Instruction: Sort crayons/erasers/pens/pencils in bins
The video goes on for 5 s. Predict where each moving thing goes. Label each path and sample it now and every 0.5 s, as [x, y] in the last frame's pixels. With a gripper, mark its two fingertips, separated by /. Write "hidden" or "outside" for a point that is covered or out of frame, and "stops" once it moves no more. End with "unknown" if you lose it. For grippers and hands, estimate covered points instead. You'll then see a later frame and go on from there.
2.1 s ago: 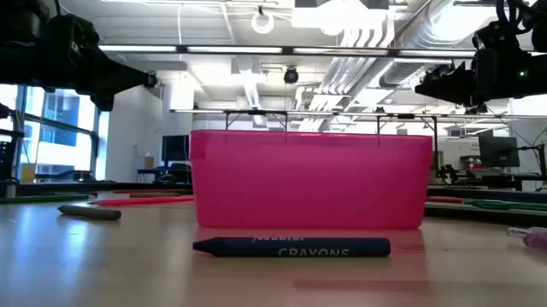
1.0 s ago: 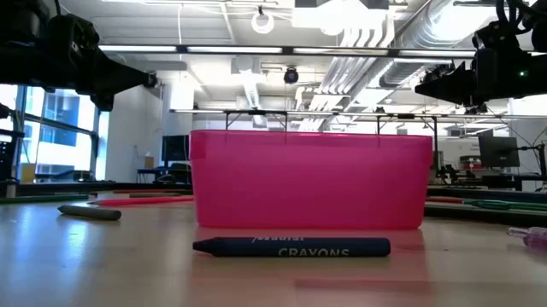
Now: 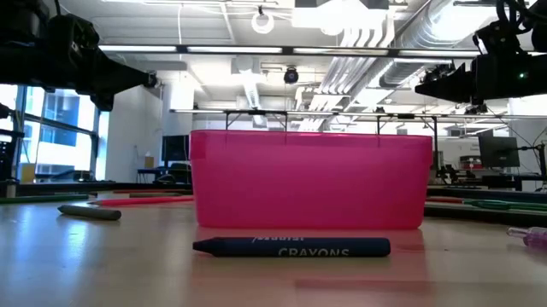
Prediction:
robot's right gripper: [414, 91]/[414, 91] [415, 82]/[415, 82] [414, 79]/[414, 79] [405, 111]/[405, 111] [399, 153]/[399, 153] [402, 189]/[407, 190] [407, 205]/[412, 205] [407, 206]/[408, 205] [383, 170]/[384, 170] [329, 129]/[330, 129] [296, 160]/[296, 160]

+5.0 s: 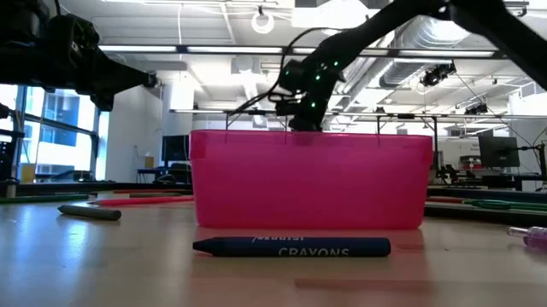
robot's left gripper: [149, 78]/[149, 78] [149, 78]/[149, 78] [149, 78]/[149, 78] [149, 78]/[149, 78] [149, 78]/[149, 78] [149, 78]/[149, 78] [150, 75]/[150, 75] [156, 86]/[156, 85] [178, 105]/[178, 105] [183, 150]/[183, 150] [179, 183]/[179, 183]
robot's right gripper: [296, 160]/[296, 160] [298, 185]/[298, 184] [298, 188]/[299, 187] [295, 144]/[295, 144] [295, 126]/[295, 126] [321, 100]/[321, 100] [344, 98]/[344, 98] [355, 90]/[355, 90] stops

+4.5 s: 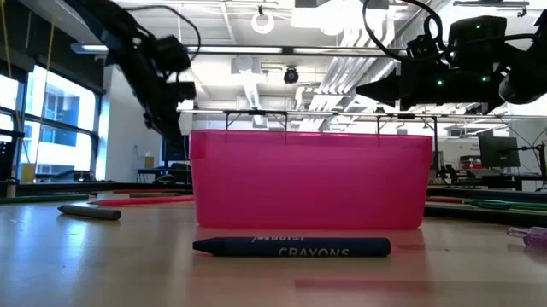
dark green pen: [193, 193] [193, 193] [193, 193] [193, 192] [190, 180] [186, 134] [220, 99] [264, 67] [303, 103] hidden hidden
robot's left gripper: [183, 150]/[183, 150] [179, 183]/[179, 183] [177, 194]/[179, 195] [176, 197]/[177, 197] [171, 186]/[171, 186] [167, 137]/[167, 137] [182, 94]/[182, 94] [229, 79]/[228, 78] [268, 117]/[268, 116] [260, 171]/[260, 170] [272, 190]/[272, 190]

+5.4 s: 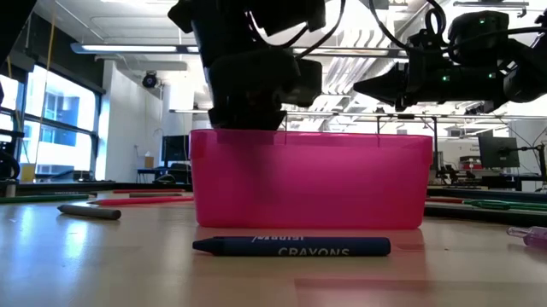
red pencil: [434, 199] [434, 199] [434, 199] [434, 199] [434, 199] [434, 199] [434, 199] [434, 199] [441, 183] [378, 128] [304, 120]
robot's left gripper: [269, 198]/[270, 198] [270, 150]/[270, 149] [256, 45]/[256, 45] [226, 72]/[226, 72] [201, 97]/[201, 97] [199, 103]/[199, 103] stops
robot's right gripper: [353, 87]/[353, 87] [352, 85]/[352, 85] [353, 82]/[353, 82] [353, 115]/[353, 115] [407, 169]/[407, 169] [427, 180]/[433, 180] [426, 205]/[432, 204] [428, 206]/[428, 206] [420, 182]/[420, 182] [371, 128]/[372, 129] [289, 108]/[290, 109]

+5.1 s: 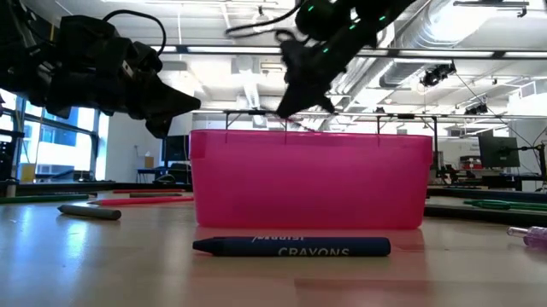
robot's left gripper: [200, 104]/[200, 104] [200, 104]/[200, 104] [200, 104]/[200, 104] [200, 105]/[200, 105] [200, 105]/[200, 105] [200, 105]/[200, 105] [197, 116]/[197, 116] [196, 142]/[196, 142] [116, 149]/[116, 149] outside outside
robot's right gripper: [278, 117]/[278, 117] [266, 157]/[267, 157] [263, 169]/[264, 169] [264, 184]/[264, 185] [262, 183]/[265, 185] [263, 143]/[263, 143] [266, 103]/[266, 103] [331, 79]/[331, 79] [351, 76]/[351, 76] stops

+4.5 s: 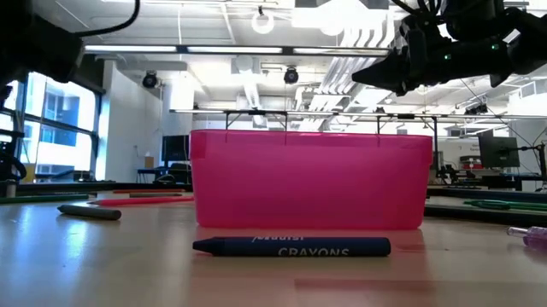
black pen: hidden hidden hidden hidden [11, 180] [70, 138] [155, 101] [240, 64] [276, 100] [312, 136] hidden
robot's left gripper: outside outside outside outside [22, 186]/[22, 185] [83, 115]/[83, 111] [195, 39]/[195, 35] [270, 36]/[270, 32] [314, 70]/[314, 68] [352, 112]/[353, 110] [340, 147]/[341, 146]

